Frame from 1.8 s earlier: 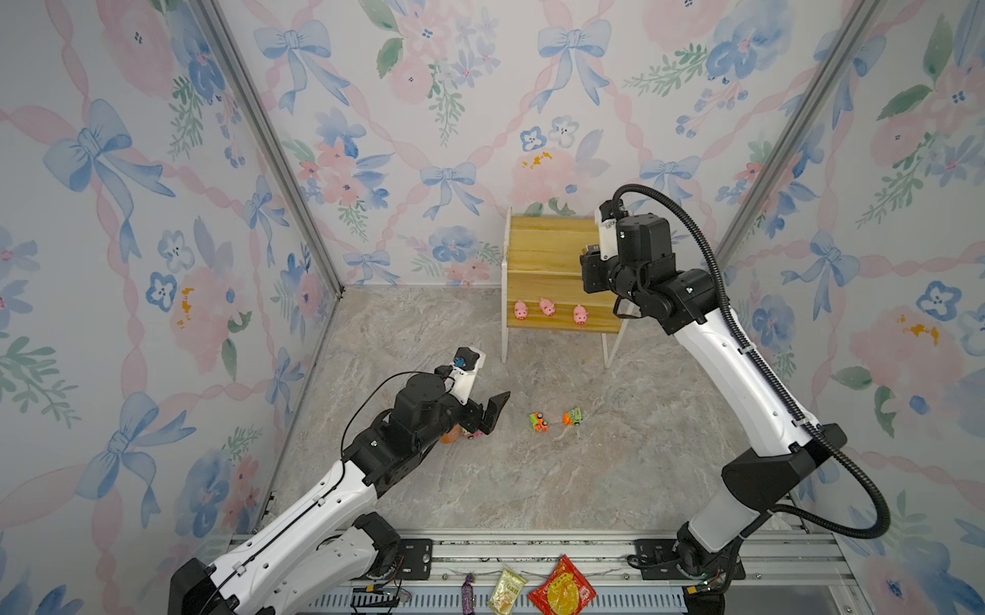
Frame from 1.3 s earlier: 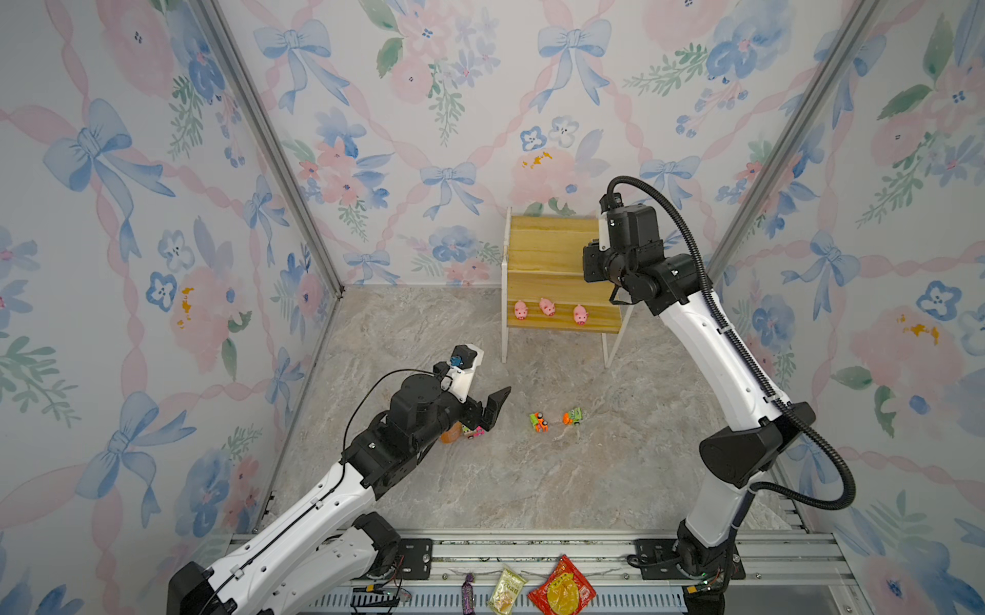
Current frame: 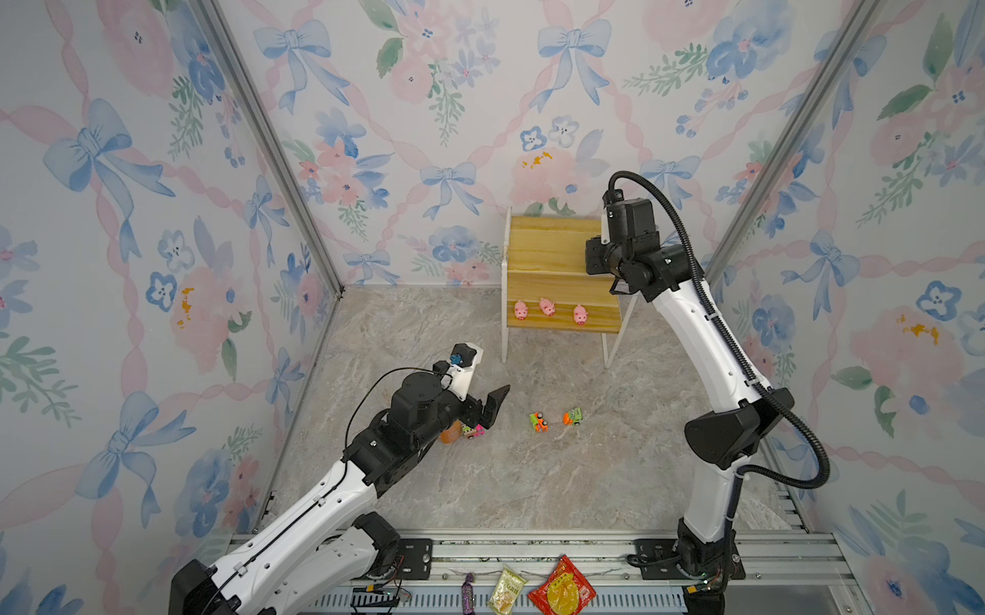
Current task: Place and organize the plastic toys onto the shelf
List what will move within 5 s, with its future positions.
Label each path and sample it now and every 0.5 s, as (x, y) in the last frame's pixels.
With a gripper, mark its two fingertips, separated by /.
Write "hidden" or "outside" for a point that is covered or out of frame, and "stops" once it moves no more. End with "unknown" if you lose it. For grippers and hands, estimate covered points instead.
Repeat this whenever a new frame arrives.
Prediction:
robot's left gripper: (472, 364)/(507, 386) (472, 364)/(507, 386) (471, 364)/(507, 386) (463, 360)/(499, 380) (442, 353)/(481, 364) stops
robot's right gripper: (594, 247)/(607, 246) (590, 245)/(606, 243) (591, 233)/(613, 231) (587, 278)/(623, 270) (571, 390)/(601, 382) (556, 421)/(577, 406) (557, 425)/(567, 402) (568, 424)/(573, 404) (567, 424)/(570, 409) (570, 424)/(573, 411) (572, 415)/(575, 407)

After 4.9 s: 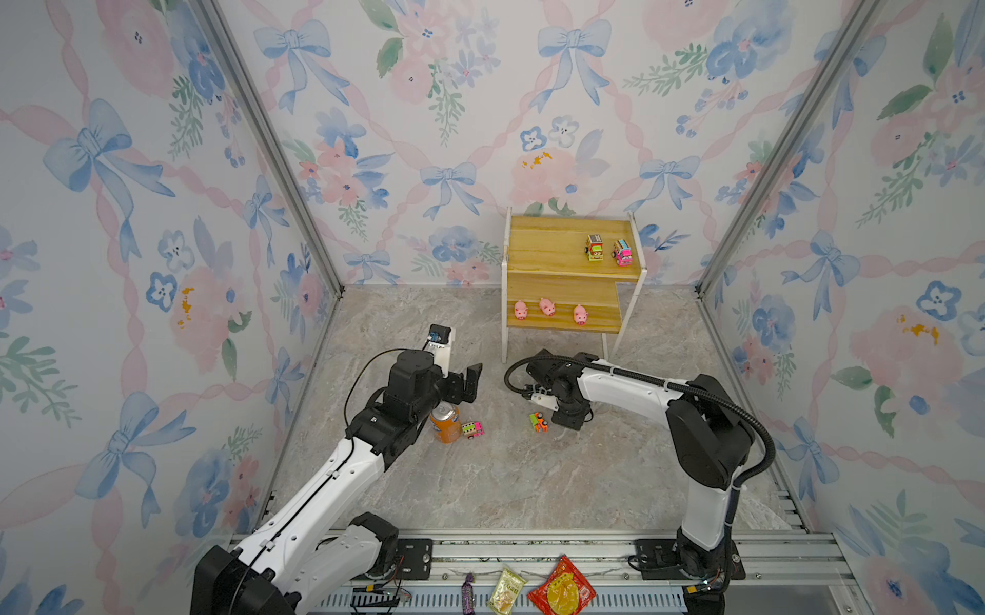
green toy mixer truck with orange drum: hidden hidden (554, 396) (556, 402) (557, 406) hidden hidden hidden hidden (559, 380) (572, 333)
robot's right gripper: (572, 418)/(574, 410) (574, 394)/(580, 388) (544, 395)/(552, 391) (552, 400)/(560, 398) (550, 406)/(565, 403) (548, 398)/(571, 394) (553, 399)/(576, 396) (550, 410)/(570, 406) (553, 411)/(565, 409) (555, 405)/(564, 403) (563, 342)/(573, 339)

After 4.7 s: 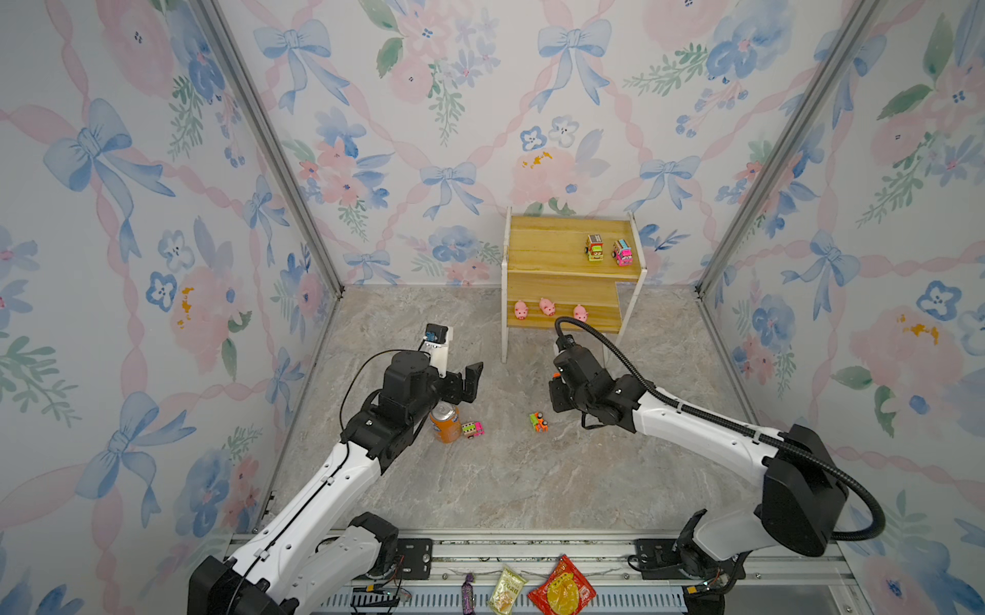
green toy mixer truck with orange drum: (559, 380) (580, 301) (573, 249) (574, 248) hidden hidden hidden (573, 249) stops
robot's left gripper: (443, 354)/(480, 364) (445, 354)/(483, 365) (455, 358)/(490, 370) (470, 363)/(504, 381) (471, 363)/(505, 382) (471, 363)/(505, 382) (471, 363)/(505, 382) (463, 360)/(498, 376) (454, 357)/(491, 370) stops
robot's right gripper: (553, 387)/(562, 384) (571, 306)/(583, 304) (567, 252)/(578, 250) (570, 247)/(581, 246) (571, 249)/(583, 248) (570, 247)/(582, 246) (566, 240)/(585, 239) (566, 246)/(597, 242) (564, 356)/(596, 345) (535, 424)/(557, 412) (527, 435)/(543, 427)

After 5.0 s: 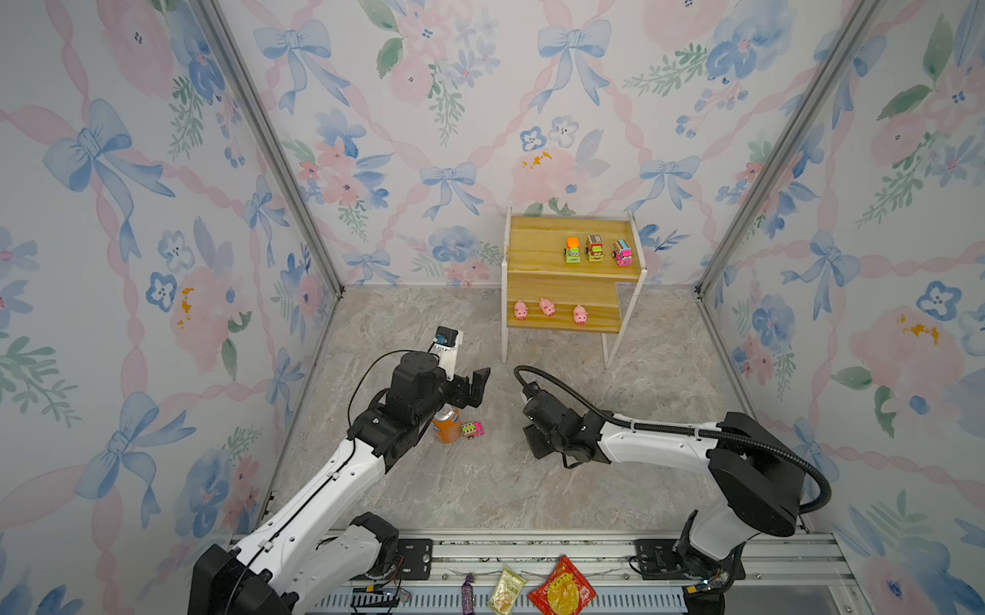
orange toy dump truck with green bed: hidden hidden hidden hidden hidden hidden (540, 420) (559, 424) (573, 423) (573, 424) hidden
robot's right gripper: (527, 435)/(542, 427) (529, 428)/(544, 421) (529, 417)/(544, 407) (529, 413)/(544, 401) (531, 413)/(542, 404) (531, 407)/(540, 403) (534, 411)/(542, 411) (551, 415)/(560, 418) (571, 414)/(582, 421) (578, 399)/(599, 404) (544, 416)/(569, 407)

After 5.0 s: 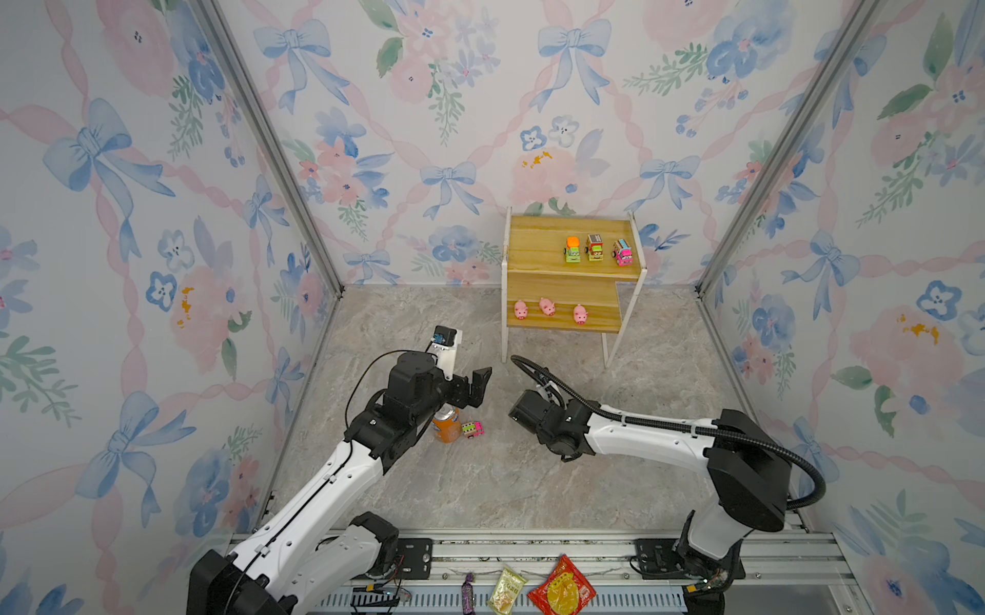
robot's right gripper: (544, 416)/(569, 407) (555, 430)/(575, 418) (557, 427)/(575, 417) (566, 425)/(584, 416) (576, 427)/(588, 422) (569, 425)/(579, 422) (542, 419)/(553, 416) (533, 413)/(546, 409) (528, 405)/(550, 398) (535, 424)/(558, 417) (532, 417)/(549, 412)

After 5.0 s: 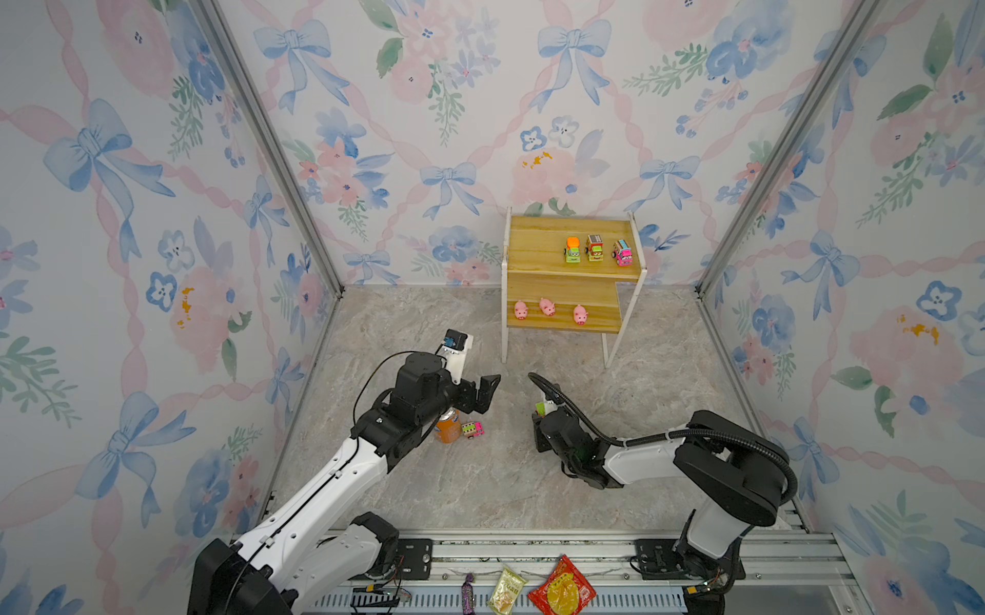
orange toy dump truck with green bed: (542, 412) (540, 412) (540, 392) (539, 328) (546, 262) (542, 248) hidden hidden hidden hidden (552, 251)
robot's right gripper: (532, 417)/(549, 412) (536, 416)/(545, 413) (535, 397)/(544, 394) (541, 327)/(551, 324) (548, 259)/(560, 258) (544, 245)/(555, 244) (551, 243)/(562, 244) (547, 247)/(559, 247) (543, 243)/(561, 243) (540, 236)/(568, 234) (551, 307)/(588, 298)

